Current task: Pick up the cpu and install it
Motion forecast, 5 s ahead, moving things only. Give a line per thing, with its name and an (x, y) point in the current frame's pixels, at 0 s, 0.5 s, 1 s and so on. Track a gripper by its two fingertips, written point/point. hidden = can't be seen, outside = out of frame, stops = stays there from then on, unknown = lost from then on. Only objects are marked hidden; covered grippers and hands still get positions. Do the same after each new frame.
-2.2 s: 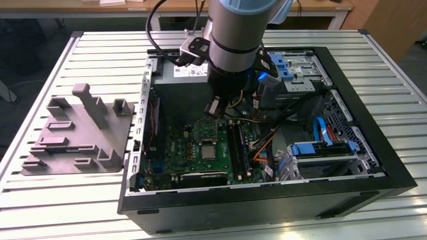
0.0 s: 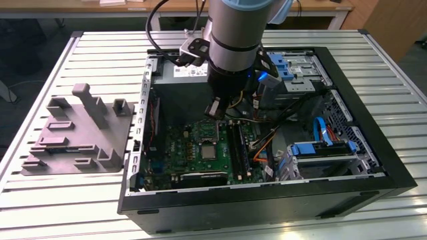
metal CPU socket cover: (207, 129) (207, 129) (207, 130) (207, 130) (207, 131) (207, 132) (207, 135) (207, 142) (208, 150) stops
gripper: (222, 119)/(222, 120) (222, 121)/(222, 121) (222, 121)/(222, 122) (222, 121)/(222, 122) (222, 122)/(222, 122) (222, 124)/(222, 124) (222, 126)/(222, 126) (222, 128)/(222, 128) (223, 130)/(223, 130) (223, 133)/(223, 133) (223, 135)/(223, 136)

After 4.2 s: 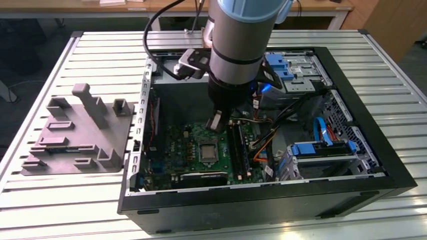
gripper: (223, 131)/(223, 131) (223, 134)/(223, 134) (222, 136)/(222, 136) (222, 136)/(222, 136) (222, 136)/(222, 136) (223, 136)/(223, 136) (225, 133)/(225, 134) (228, 131)/(228, 131) (230, 128)/(230, 128) (231, 125)/(231, 125) (230, 123)/(230, 123)

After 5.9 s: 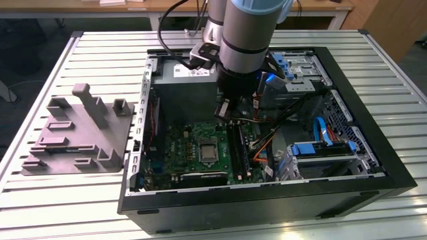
gripper: (229, 122)/(229, 122) (228, 122)/(227, 122) (227, 122)/(227, 122) (227, 123)/(226, 123) (226, 125)/(226, 125) (226, 125)/(226, 126) (225, 126)/(225, 126) (224, 125)/(224, 126) (224, 126)/(224, 126) (224, 127)/(224, 128) (224, 129)/(224, 129)

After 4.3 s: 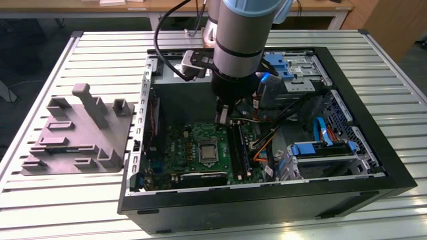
gripper: (224, 126)/(224, 127) (224, 129)/(224, 129) (224, 130)/(224, 130) (224, 130)/(224, 130) (224, 130)/(224, 130) (224, 130)/(224, 130) (225, 133)/(225, 133) (225, 135)/(225, 136) stops

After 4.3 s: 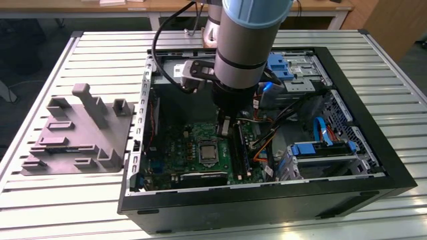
metal socket locking lever: (219, 139) (219, 140) (219, 141) (219, 142) (220, 143) (220, 144) (220, 145) stops
gripper: (225, 136)/(225, 136) (225, 137)/(225, 138) (225, 140)/(225, 140) (225, 142)/(225, 142) (225, 144)/(225, 144) (225, 146)/(225, 147) (225, 148)/(225, 149) (225, 150)/(226, 151) (226, 152)/(226, 152) stops

